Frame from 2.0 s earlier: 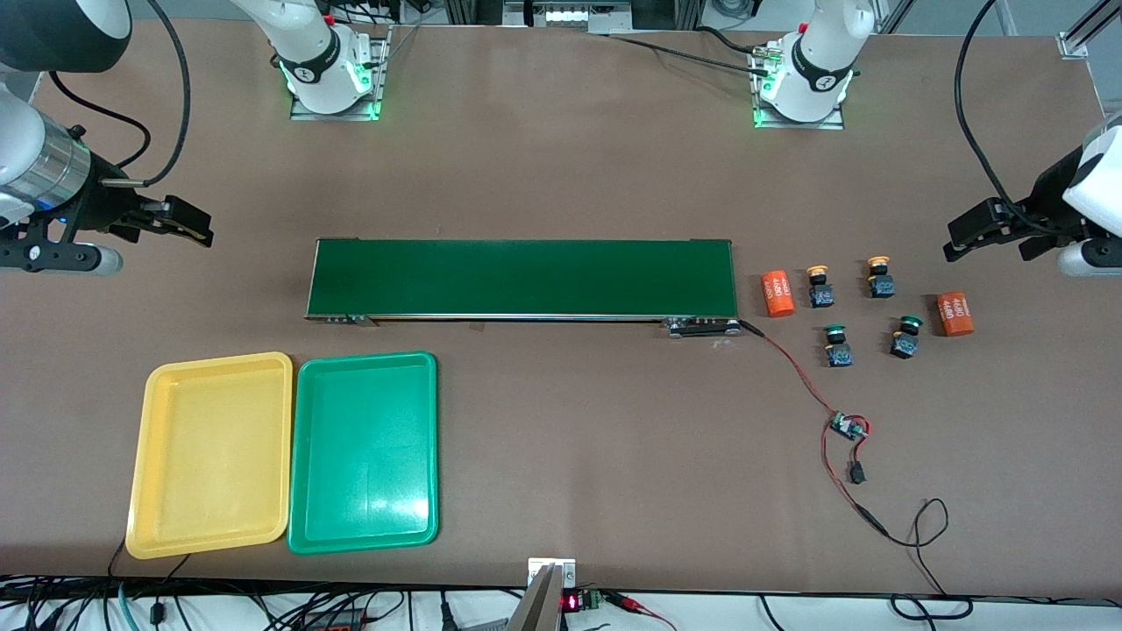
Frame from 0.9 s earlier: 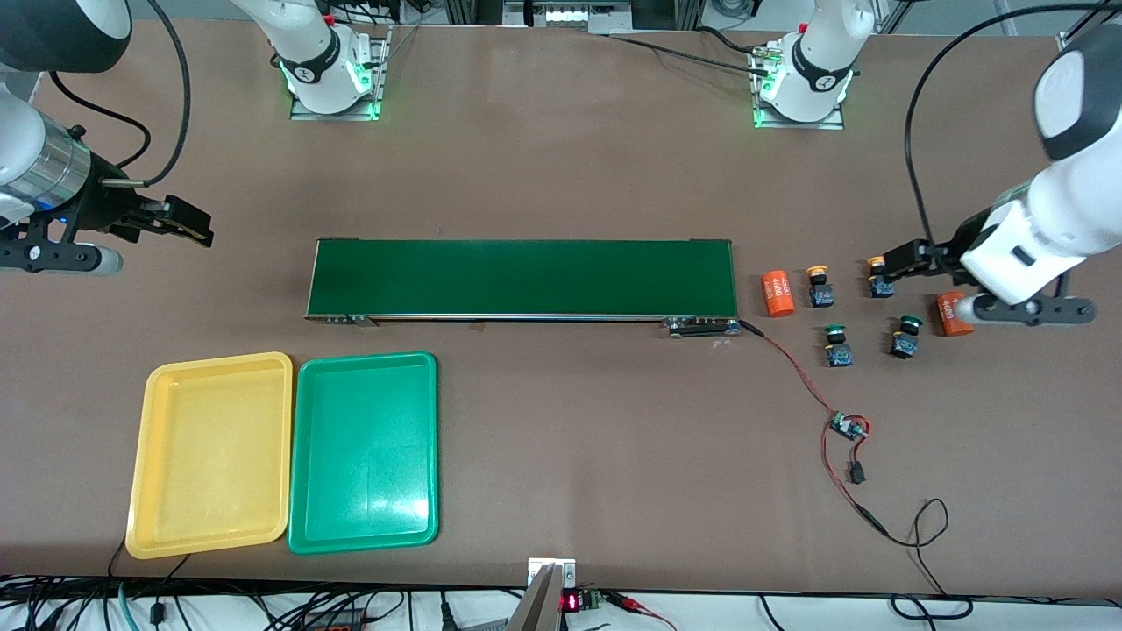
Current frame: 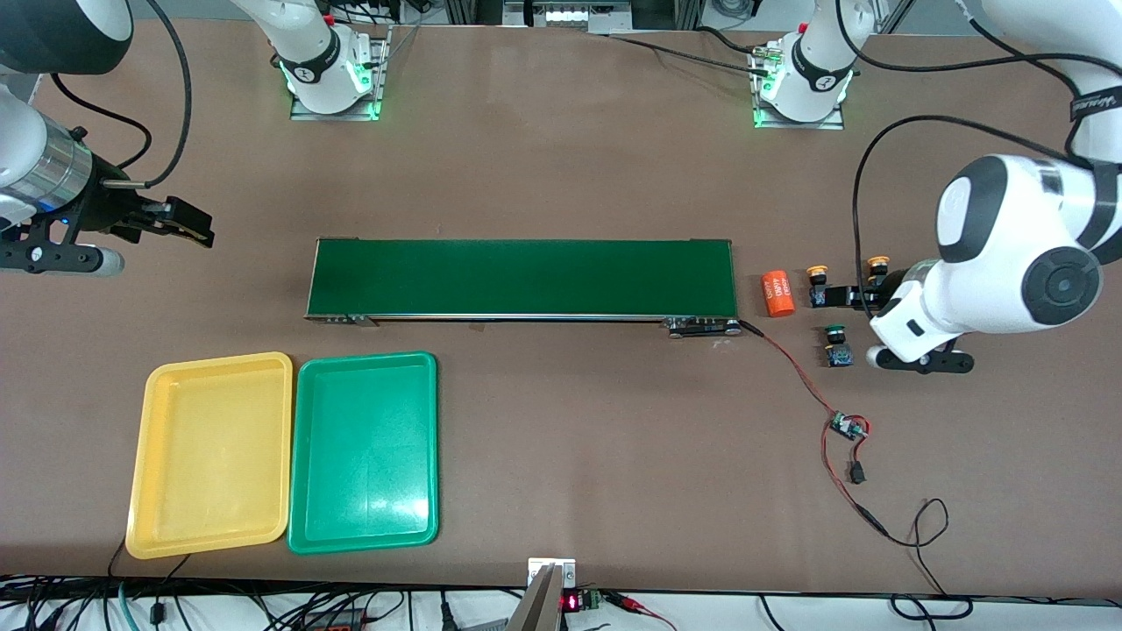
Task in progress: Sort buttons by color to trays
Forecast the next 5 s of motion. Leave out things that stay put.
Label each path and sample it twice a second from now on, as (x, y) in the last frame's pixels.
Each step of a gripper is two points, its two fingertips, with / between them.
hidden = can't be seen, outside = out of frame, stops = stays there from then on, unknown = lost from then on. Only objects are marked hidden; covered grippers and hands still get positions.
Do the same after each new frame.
orange cylinder: (777, 293) (777, 293) (777, 293) (777, 293) (777, 293) (777, 293) (775, 295) (776, 294) (756, 281) (710, 273) (691, 265)
robot's left gripper: (831, 300)/(887, 302) (823, 321)/(873, 321) (794, 308)/(839, 307) (772, 296)/(815, 296) (759, 291)/(801, 292) (755, 295)/(790, 296) (760, 298)/(783, 299) (772, 303)/(795, 308) (740, 261)/(763, 275) (704, 260)/(712, 283) (685, 256)/(687, 279)

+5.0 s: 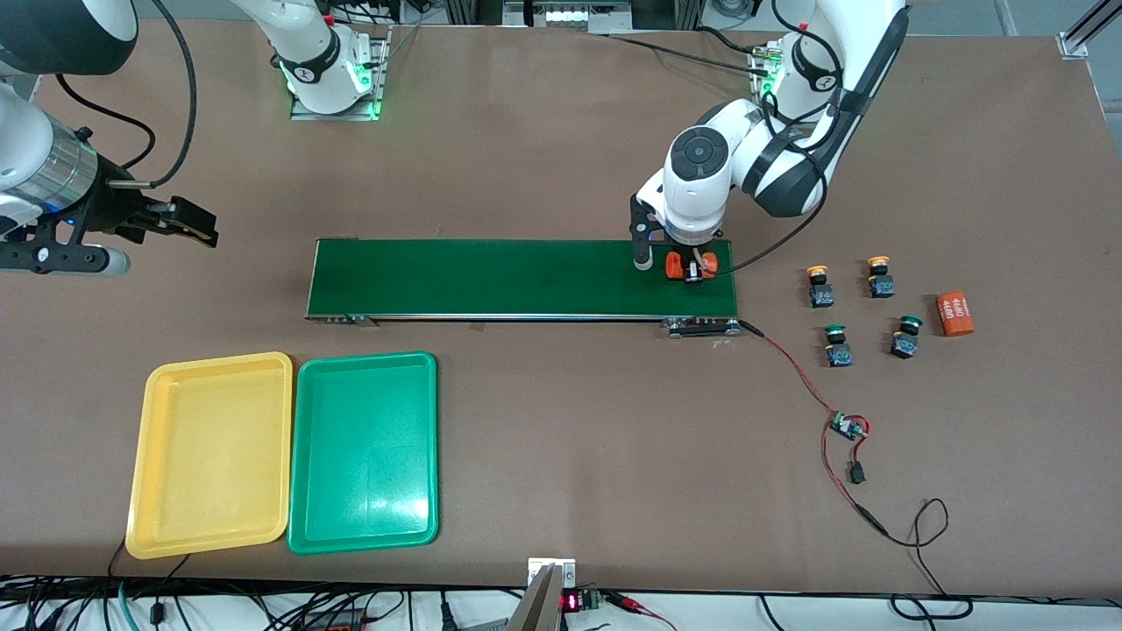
orange cylinder: (691, 265) (682, 282) (672, 283) (659, 277) (647, 274) (637, 275) (627, 275) (616, 275) (605, 275) (594, 275) (583, 275)
green push button: (838, 345) (838, 345) (838, 345) (838, 345) (838, 345) (838, 345) (838, 345) (835, 340) (782, 316) (729, 291) (690, 273)
robot's left gripper: (685, 256)/(687, 279) (696, 265)/(703, 300) (742, 278)/(760, 323) (844, 325)/(887, 358) (847, 355)/(898, 361) (829, 355)/(877, 357) (822, 350)/(866, 353) (828, 342)/(847, 343) (769, 317)/(790, 320) (704, 276)/(724, 279) (692, 271)/(712, 274)
robot's right gripper: (145, 238)/(212, 242) (145, 238)/(212, 242) (145, 238)/(212, 242) (146, 238)/(212, 242) (153, 241)/(218, 245) (167, 249)/(230, 253) (174, 246)/(238, 249) (186, 238)/(249, 240) (220, 236)/(281, 238) (238, 214)/(294, 216) (249, 216)/(304, 217)

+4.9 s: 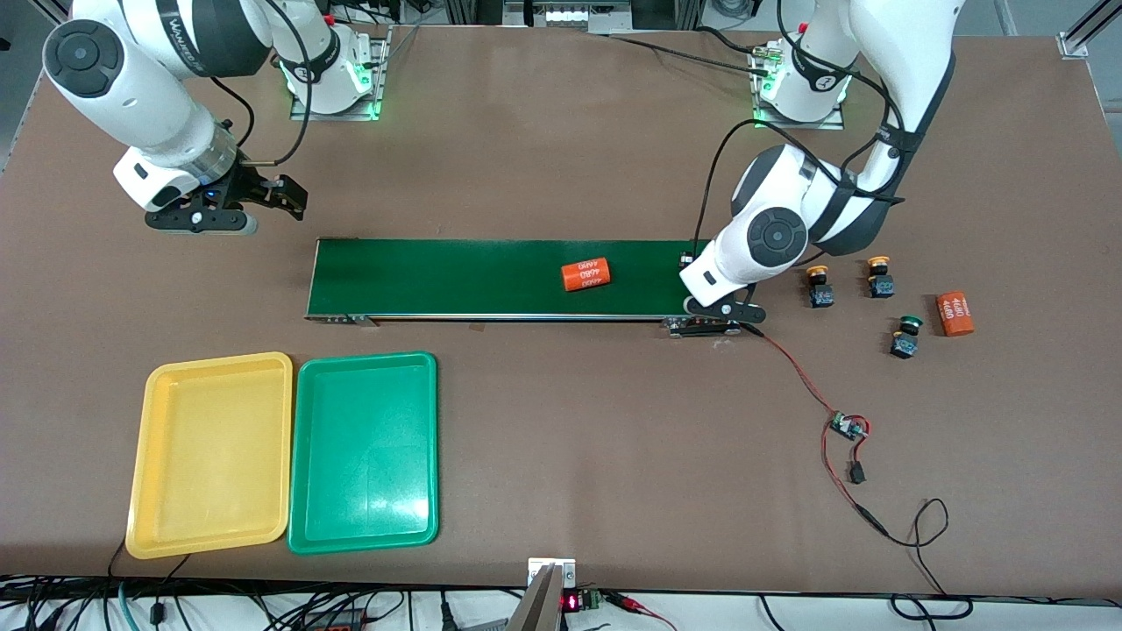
orange cylinder: (586, 275) (575, 275) (565, 275) (554, 275) (544, 275) (534, 275) (523, 275) (511, 275) (501, 275) (490, 275) (479, 275)
green push button: (691, 273) (689, 273) (688, 276) (681, 277) (671, 277) (660, 277) (649, 277) (639, 277) (629, 277) (618, 277) (607, 277)
green push button: (906, 337) (906, 337) (906, 337) (906, 337) (906, 337) (906, 337) (906, 337) (905, 337) (867, 321) (801, 303) (732, 285)
robot's left gripper: (695, 270)/(715, 273) (686, 275)/(714, 279) (722, 286)/(773, 290) (849, 322)/(901, 318) (897, 334)/(945, 342) (887, 334)/(932, 349) (881, 335)/(924, 350) (888, 339)/(907, 346) (854, 324)/(874, 333) (746, 290)/(767, 295) (699, 283)/(719, 286)
robot's right gripper: (242, 214)/(297, 216) (283, 219)/(338, 219) (332, 219)/(385, 222) (337, 221)/(389, 224) (337, 221)/(389, 224) (337, 221)/(389, 224) (339, 226)/(390, 229) (345, 234)/(396, 237) (362, 243)/(412, 245) stops

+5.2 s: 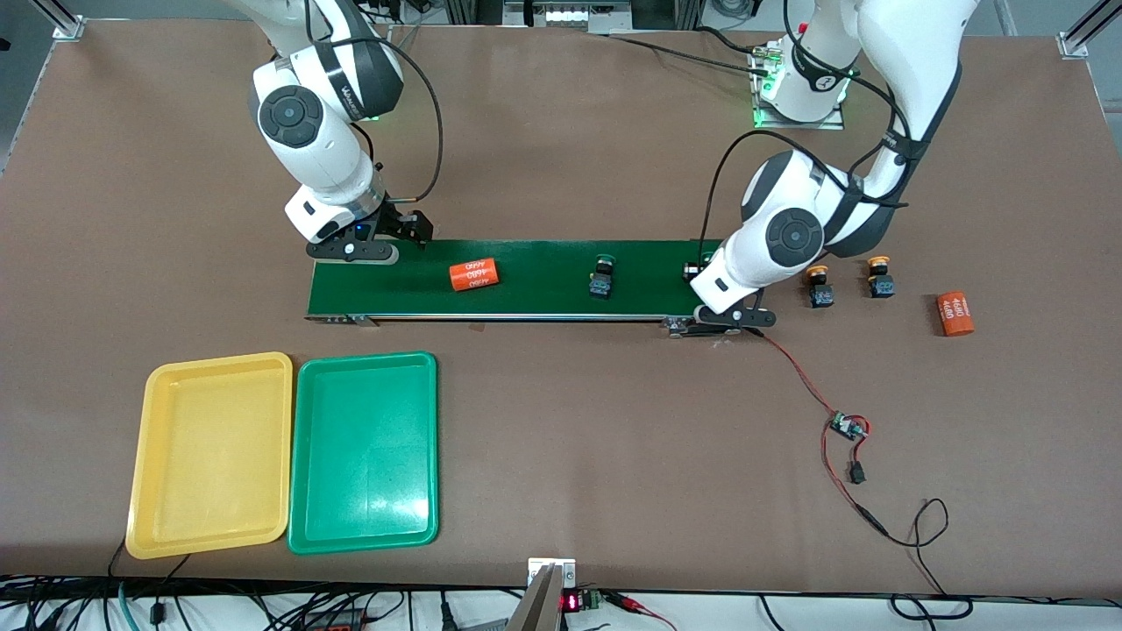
orange cylinder: (473, 275) (463, 275) (451, 275) (441, 275) (430, 275) (424, 275) hidden (398, 275) (387, 275) (377, 275) (367, 275)
green push button: (601, 277) (591, 277) (579, 277) (569, 277) (558, 277) (547, 277) (536, 277) (527, 277) (517, 277) (506, 277) (495, 277)
green push button: (699, 277) (694, 277) (686, 277) (675, 277) (664, 276) (653, 275) (643, 275) (632, 275) (622, 275) (612, 275) (602, 275)
yellow push button: (820, 286) (820, 286) hidden (820, 286) (820, 286) (820, 286) (820, 286) (820, 287) (814, 293) (768, 287) (735, 282)
robot's left gripper: (693, 281)/(715, 283) (679, 285)/(727, 287) (753, 312)/(799, 304) (793, 309)/(837, 300) (798, 297)/(842, 292) (794, 294)/(838, 291) (798, 291)/(842, 289) (805, 290)/(830, 288) (799, 294)/(819, 297) (738, 286)/(758, 291) (714, 278)/(735, 282)
robot's right gripper: (370, 245)/(420, 247) (371, 245)/(420, 246) (371, 245)/(420, 246) (371, 245)/(420, 247) (371, 245)/(420, 247) (401, 257)/(450, 259) (424, 266)/(472, 269) (424, 266)/(473, 269) (425, 266)/(474, 269) (442, 270)/(489, 272) (443, 271)/(489, 272)

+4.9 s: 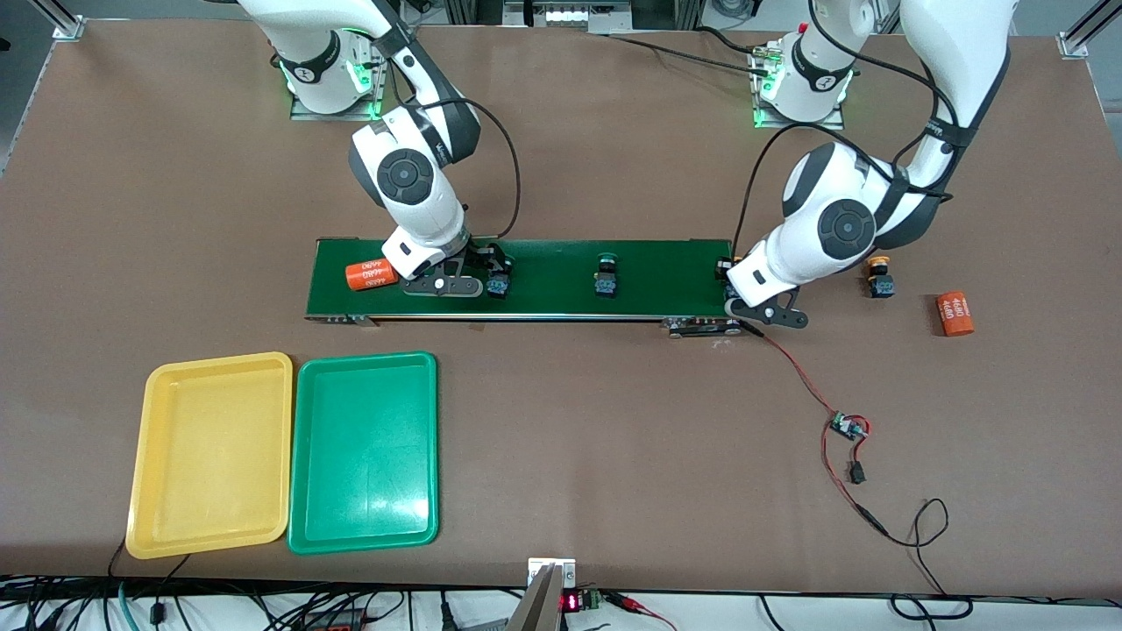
orange cylinder: (370, 275) (360, 273) (349, 273) (340, 273) (335, 273) hidden hidden hidden hidden hidden hidden
green push button: (498, 277) (488, 277) (482, 271) (479, 267) (479, 266) hidden hidden hidden (346, 429) stops
green push button: (605, 275) (595, 275) (584, 275) (575, 275) (565, 275) (555, 275) (544, 275) (533, 275) (523, 275) (513, 275) (503, 275)
yellow push button: (735, 282) hidden hidden hidden (670, 270) (660, 270) (650, 270) (640, 270) (629, 270) (618, 270) (608, 270)
yellow push button: (880, 277) (880, 277) (880, 277) hidden hidden hidden (880, 277) (880, 277) (883, 283) (844, 284) (748, 274)
robot's left gripper: (722, 281)/(742, 285) (694, 270)/(714, 274) (675, 270)/(698, 276) (695, 287)/(742, 295) (824, 315)/(867, 304) (875, 297)/(918, 289) (859, 280)/(901, 275) (863, 282)/(906, 280) (872, 285)/(892, 284) (850, 299)/(871, 300) (729, 285)/(750, 283)
robot's right gripper: (443, 270)/(489, 272) (443, 271)/(489, 273) (447, 270)/(493, 273) (447, 270)/(493, 273) (460, 276)/(482, 276) (422, 279)/(444, 279) (329, 314)/(355, 311) (322, 416)/(345, 414) (339, 429)/(360, 427) (314, 429)/(360, 425) (293, 366)/(346, 362)

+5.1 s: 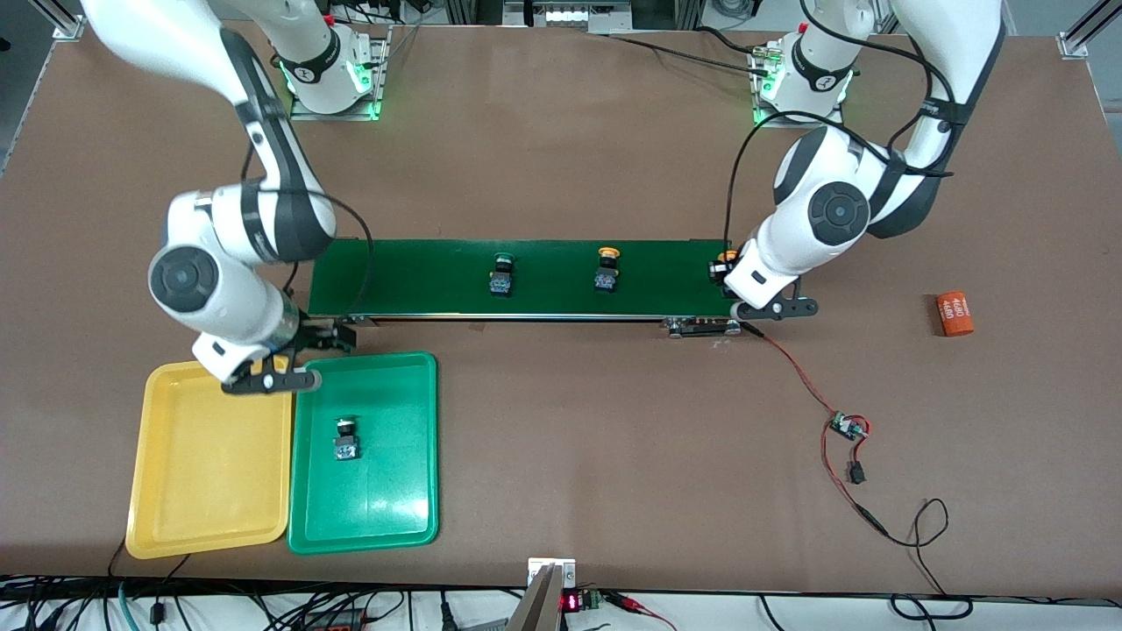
green push button: (501, 275) (491, 275) (481, 275) (471, 275) (462, 275) (454, 273) (442, 275) (408, 311) (381, 378) (396, 407) (401, 420)
yellow push button: (607, 270) (597, 270) (587, 270) (578, 270) (568, 270) (556, 270) (546, 270) (536, 270) (526, 270) (514, 270) (503, 270)
yellow push button: (731, 272) (703, 273) (691, 278) (681, 279) (671, 279) (660, 279) (650, 279) (640, 279) (629, 279) (617, 279) (606, 279)
orange cylinder: (955, 314) (955, 314) (955, 314) (955, 314) hidden (955, 314) (955, 314) (955, 314) (957, 314) (938, 317) (863, 320)
robot's left gripper: (718, 281)/(739, 280) (689, 283)/(709, 282) (675, 289)/(707, 288) (758, 326)/(803, 317) (887, 322)/(927, 311) (934, 309)/(983, 303) (936, 316)/(985, 313) (939, 324)/(987, 324) (943, 324)/(974, 325) (946, 330)/(972, 333) (870, 342)/(898, 353)
robot's right gripper: (292, 350)/(345, 346) (321, 278)/(373, 277) (397, 270)/(446, 273) (416, 271)/(464, 276) (417, 270)/(464, 276) (430, 270)/(471, 273) (429, 278)/(450, 280) (396, 312)/(419, 310) (370, 401)/(393, 398) (373, 416)/(401, 412) (360, 404)/(400, 398)

